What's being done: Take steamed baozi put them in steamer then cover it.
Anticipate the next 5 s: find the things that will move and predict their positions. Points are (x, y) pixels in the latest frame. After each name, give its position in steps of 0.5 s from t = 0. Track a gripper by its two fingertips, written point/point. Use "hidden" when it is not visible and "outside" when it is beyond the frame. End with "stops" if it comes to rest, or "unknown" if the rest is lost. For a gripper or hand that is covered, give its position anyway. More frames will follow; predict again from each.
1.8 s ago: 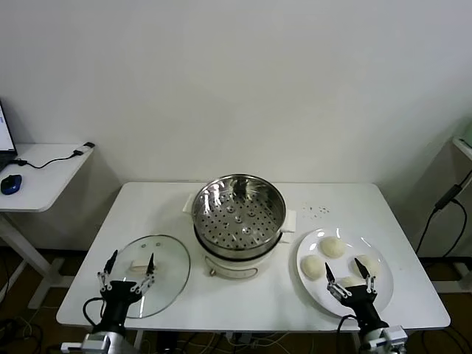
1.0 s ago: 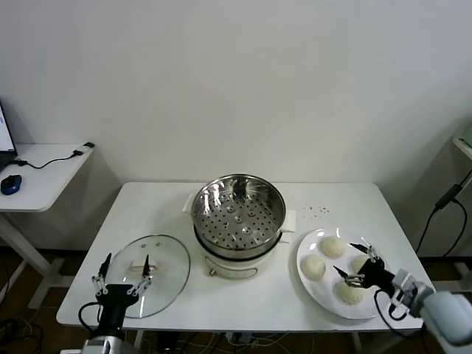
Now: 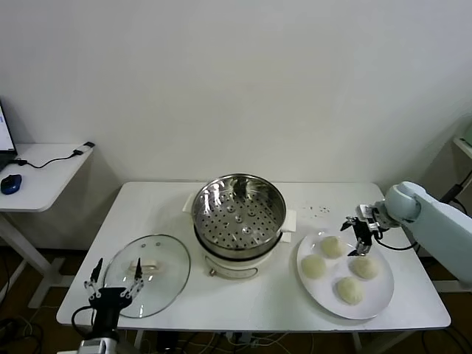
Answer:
white baozi: (333, 247) (332, 247) (332, 246) (330, 237) (312, 197) (274, 173) (252, 179) (246, 189) (240, 199) stops
robot's left gripper: (103, 258)/(139, 258) (101, 261)/(136, 261) (101, 263)/(136, 262) (101, 263)/(137, 263) (101, 264)/(137, 264) stops
robot's right gripper: (341, 232)/(347, 257) (330, 235)/(336, 259) (331, 238)/(338, 258) (328, 228)/(335, 247) (300, 171)/(316, 188) (250, 167)/(272, 175) (228, 189)/(250, 191) (227, 200)/(251, 201) (230, 187)/(256, 190) (271, 168)/(291, 189) (315, 212)/(323, 239)

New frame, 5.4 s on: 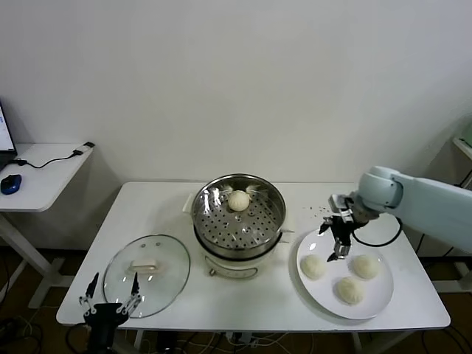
white baozi: (313, 267) (313, 267) (313, 267) (315, 246) (310, 210) (266, 178) (244, 194) (227, 211) (217, 221) stops
robot's left gripper: (100, 272)/(136, 272) (100, 274)/(136, 274) (101, 275)/(137, 274) (103, 274)/(139, 274) (109, 270)/(145, 271) stops
robot's right gripper: (323, 243)/(329, 269) (318, 255)/(323, 280) (313, 256)/(316, 279) (316, 244)/(320, 265) (310, 186)/(312, 207) (255, 173)/(258, 193) (225, 199)/(228, 219) (217, 211)/(221, 231) (221, 207)/(226, 230) (265, 190)/(272, 215) (321, 225)/(331, 253)

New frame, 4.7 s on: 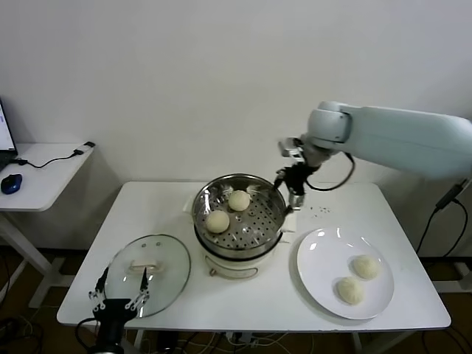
white baozi: (350, 291) (350, 291) (350, 291) (349, 286) (347, 279) (336, 246) (294, 207) (253, 209) (244, 232) (243, 239) (243, 239)
robot's left gripper: (109, 267)/(145, 268) (108, 269)/(144, 269) (106, 273)/(142, 272) (107, 274)/(143, 274) (108, 274)/(144, 274) (110, 275)/(146, 275) stops
robot's right gripper: (291, 198)/(299, 224) (333, 244)/(343, 272) (348, 271)/(359, 299) (347, 276)/(357, 303) (345, 276)/(354, 299) (326, 228)/(343, 246) (275, 183)/(298, 193) (236, 214)/(260, 217) (233, 238)/(257, 238) (229, 236)/(258, 237) (243, 196)/(270, 208)

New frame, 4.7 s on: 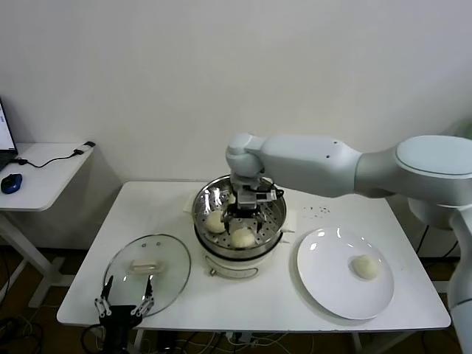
white baozi: (365, 266) (365, 266) (365, 266) (365, 266) (365, 266) (365, 266) (356, 243) (326, 220) (287, 206) (264, 206) (264, 218)
robot's left gripper: (114, 275)/(149, 276) (115, 274)/(151, 275) (116, 274)/(152, 276) (116, 278)/(151, 280) (116, 279)/(152, 281) (116, 279)/(151, 280) (119, 278)/(154, 279) (123, 271)/(158, 273) (127, 274)/(162, 276) (127, 277)/(162, 280) (126, 278)/(161, 280)
robot's right gripper: (229, 227)/(259, 229) (265, 180)/(285, 201) (332, 207)/(339, 234) (365, 246)/(371, 273) (368, 253)/(373, 278) (365, 256)/(370, 278) (359, 240)/(362, 260) (313, 174)/(315, 193) (269, 178)/(273, 197) (265, 204)/(270, 222) (264, 207)/(270, 230)

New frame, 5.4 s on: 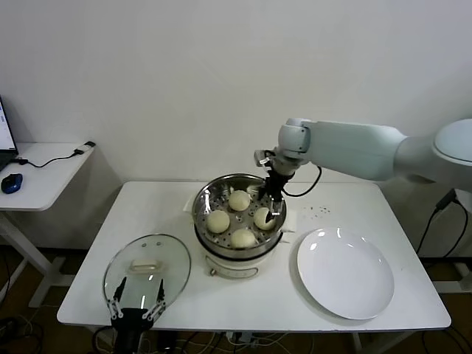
glass lid with white handle: (147, 276) (147, 276) (147, 276) (147, 276) (147, 276) (147, 276) (147, 276) (144, 273) (137, 267) (130, 261) (115, 236)
robot's left gripper: (127, 277)/(162, 279) (124, 277)/(159, 280) (120, 274)/(155, 278) (114, 264)/(146, 276) (134, 261)/(145, 279) (143, 252)/(151, 269) (140, 243)/(147, 260) (140, 243)/(144, 255) (142, 245)/(143, 247) (125, 237)/(126, 239) (110, 210)/(111, 212)
robot's right gripper: (262, 199)/(268, 222) (260, 178)/(259, 204) (280, 165)/(264, 187) (316, 181)/(293, 195) (348, 220)/(322, 227) (359, 238)/(333, 244) (360, 243)/(334, 248) (359, 245)/(333, 250) (358, 245)/(332, 249) (360, 242)/(334, 247) (360, 236)/(334, 242)

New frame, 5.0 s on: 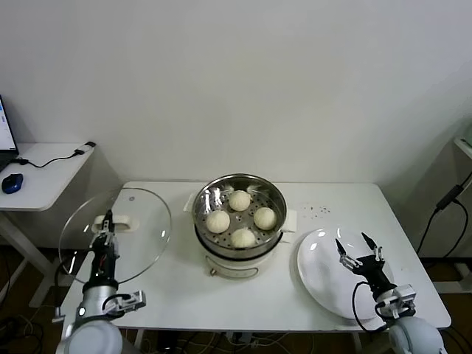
glass lid with white handle: (115, 236) (155, 211) (212, 198) (235, 203) (239, 209) stops
robot's left gripper: (110, 210)/(111, 212) (149, 184)/(149, 186) (206, 172)/(206, 174) (234, 177)/(235, 179) (237, 181)/(237, 183) (237, 185)/(238, 186) (238, 186)/(238, 188) (237, 188)/(238, 190) (235, 182)/(237, 195) (220, 186)/(226, 207) (156, 208)/(178, 226)
robot's right gripper: (360, 236)/(334, 242) (362, 230)/(336, 236) (368, 232)/(342, 239) (371, 236)/(345, 242) (370, 235)/(344, 242) (370, 236)/(344, 242) (371, 236)/(345, 242) (370, 235)/(344, 242) (370, 235)/(344, 241) (370, 234)/(344, 241) (367, 234)/(340, 240)

